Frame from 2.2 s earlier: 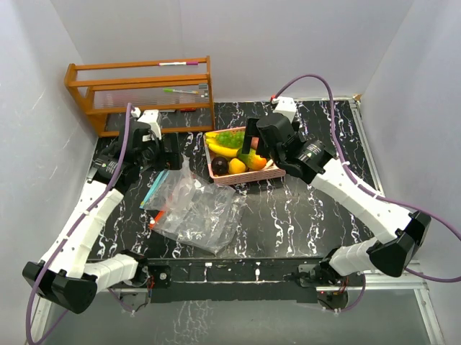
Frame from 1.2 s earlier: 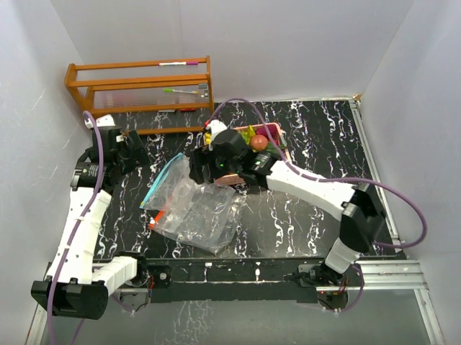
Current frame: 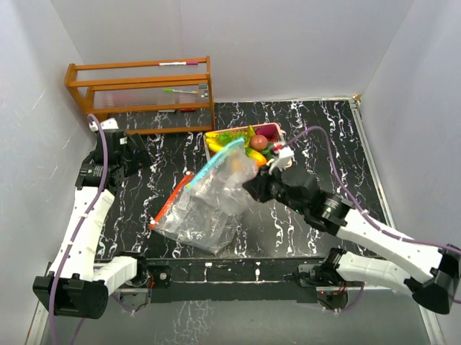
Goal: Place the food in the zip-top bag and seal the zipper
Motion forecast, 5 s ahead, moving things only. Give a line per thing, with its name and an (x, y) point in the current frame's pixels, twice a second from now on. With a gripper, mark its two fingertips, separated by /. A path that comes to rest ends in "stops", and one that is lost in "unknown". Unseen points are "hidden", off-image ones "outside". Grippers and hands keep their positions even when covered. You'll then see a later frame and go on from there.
clear zip-top bag with blue zipper: (224, 178) (245, 208) (252, 217) (257, 223) (263, 226) (264, 217) (258, 203) (256, 203) (252, 201) (210, 180) (193, 169)
clear zip-top bag with red zipper: (197, 214) (197, 214) (197, 214) (197, 214) (197, 214) (197, 214) (197, 214) (197, 214) (197, 214) (171, 210) (154, 209)
robot's left gripper: (119, 170)/(146, 159) (131, 169)/(156, 158) (148, 170)/(171, 160) (169, 173)/(189, 164) (172, 174)/(192, 167) (186, 181)/(202, 176) (219, 189)/(232, 189) (226, 191)/(238, 189) (236, 189)/(237, 189) (196, 153)/(197, 153) (171, 152)/(172, 152)
robot's right gripper: (242, 184)/(245, 183) (258, 199)/(284, 199) (234, 176)/(258, 175) (237, 186)/(260, 186) (245, 192)/(252, 192) (251, 186)/(253, 186) (241, 172)/(243, 172) (240, 172)/(242, 172) (242, 171)/(244, 172) (240, 166)/(242, 166) (226, 149)/(228, 149)

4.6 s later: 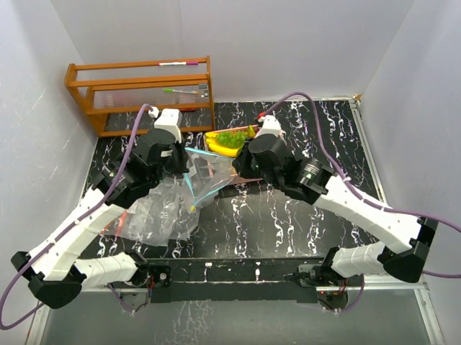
clear zip-top bag with blue zipper: (202, 179) (190, 166) (182, 155) (178, 153) (184, 163) (184, 164) (184, 164) (184, 163) (184, 162) (186, 163) (189, 164)
round reddish-brown fruit: hidden hidden hidden (259, 144) (259, 144) (259, 144) hidden hidden hidden hidden (211, 160)
robot's left gripper: (185, 154)/(186, 154) (168, 149)/(169, 149) (161, 128)/(162, 128) (160, 127)/(162, 127) (172, 140)/(173, 140) (173, 140)/(174, 140) (174, 140)/(175, 140) (173, 140)/(174, 140) (173, 140)/(174, 140) (180, 142)/(181, 142) (188, 141)/(189, 141)
robot's right gripper: (234, 162)/(236, 162) (227, 148)/(231, 148) (232, 136)/(254, 134) (253, 137)/(279, 138) (249, 143)/(273, 143) (248, 143)/(271, 144) (246, 139)/(269, 141) (248, 143)/(267, 145) (250, 133)/(269, 135) (230, 137)/(246, 136) (201, 164)/(212, 159)

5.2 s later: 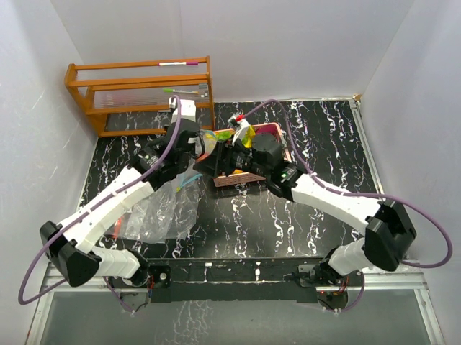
clear zip-top bag with blue zipper: (187, 163) (182, 158) (180, 161) (180, 172) (181, 173) (183, 170) (185, 165) stops
round reddish-brown fruit: (204, 160) (195, 147) (210, 163) (250, 208) (265, 242) (270, 267) (271, 265) (269, 269) (269, 260) (270, 264) (271, 269)
robot's left gripper: (184, 140)/(185, 140) (178, 139)/(179, 139) (181, 147)/(182, 147) (181, 156)/(182, 155) (180, 153)/(181, 153) (182, 151)/(183, 151) stops
robot's right gripper: (194, 166)/(205, 161) (188, 153)/(201, 149) (179, 147)/(198, 145) (187, 148)/(209, 146) (238, 181)/(266, 181) (257, 215)/(285, 213) (260, 186)/(288, 186) (261, 220)/(289, 218) (253, 259)/(280, 254) (257, 256)/(285, 252) (256, 268)/(283, 262)

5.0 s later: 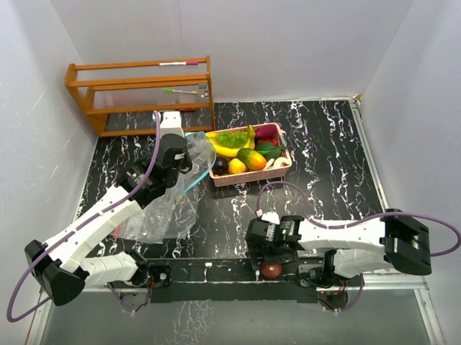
clear zip-top bag with blue zipper: (187, 166) (187, 166) (187, 166) (185, 167) (183, 168) (183, 169) (183, 170) (184, 172) (181, 179) (178, 184) (181, 184)
round reddish-brown fruit: (271, 269) (270, 267) (270, 265) hidden (208, 157) (209, 156) (206, 155) (201, 152) (197, 152) hidden hidden
robot's left gripper: (181, 148)/(182, 148) (181, 148)/(182, 148) (180, 149)/(181, 149) (182, 150)/(183, 150) (189, 153)/(190, 153) (183, 153)/(184, 153) (183, 153)/(184, 152) (183, 155)/(184, 155) (182, 158)/(183, 158) (183, 159)/(184, 158) (199, 157)/(199, 157)
robot's right gripper: (256, 268)/(283, 263) (258, 275)/(283, 269) (262, 269)/(281, 265) (228, 203)/(247, 200) (199, 165)/(214, 160) (197, 162)/(211, 153) (191, 162)/(203, 153) (187, 159)/(197, 153) (179, 153)/(193, 150) (175, 182)/(191, 175) (188, 178)/(204, 170)

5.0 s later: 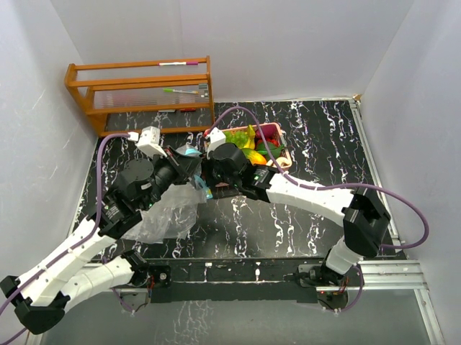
clear zip-top bag with blue zipper: (181, 184) (193, 189) (210, 194) (222, 198) (225, 196) (227, 195) (230, 194) (233, 194) (230, 192) (226, 190) (219, 185)
robot's left gripper: (198, 157)/(199, 157) (202, 162)/(203, 162) (210, 169)/(211, 169) (222, 175)/(222, 175) (221, 177)/(222, 177) (206, 188)/(206, 188) (206, 185)/(207, 185) (204, 181)/(204, 181) (203, 169)/(204, 169) (206, 169)/(207, 169) (197, 161)/(198, 161)
robot's right gripper: (187, 178)/(203, 170) (199, 181)/(223, 171) (219, 184)/(243, 170) (235, 188)/(258, 176) (237, 189)/(260, 175) (235, 174)/(259, 163) (228, 179)/(250, 166) (218, 173)/(241, 162) (216, 177)/(237, 164) (217, 174)/(239, 163) (218, 158)/(243, 147)

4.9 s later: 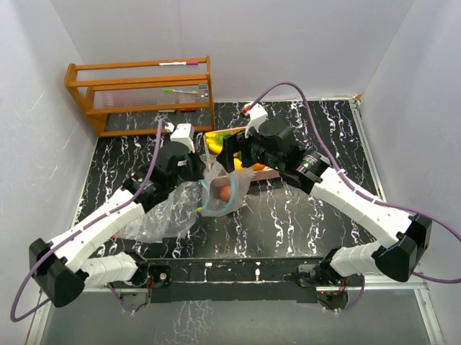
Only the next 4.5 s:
clear zip-top bag with blue zipper: (224, 188) (202, 174) (195, 173) (186, 178) (189, 180) (191, 180) (192, 180) (199, 178) stops
round reddish-brown fruit: (227, 193) (195, 184) (187, 185) (183, 179) (187, 183) (189, 183) stops
green and orange mango: (251, 160) (251, 160) (251, 160) (251, 160) (251, 160) (253, 159) (254, 137) (242, 143) (221, 166) (216, 167)
robot's left gripper: (203, 164)/(204, 164) (174, 149)/(175, 149) (175, 169)/(176, 169) (173, 155)/(174, 155) (176, 158)/(177, 158) (177, 158)/(178, 158) (178, 159)/(179, 159) (183, 159)/(184, 159) (186, 158)/(187, 159) (187, 158)/(188, 158)
robot's right gripper: (217, 157)/(241, 146) (222, 159)/(247, 148) (237, 154)/(264, 146) (251, 152)/(277, 147) (245, 163)/(269, 156) (249, 160)/(264, 156) (251, 145)/(266, 141) (243, 148)/(256, 141) (223, 172)/(234, 164) (212, 172)/(225, 166)

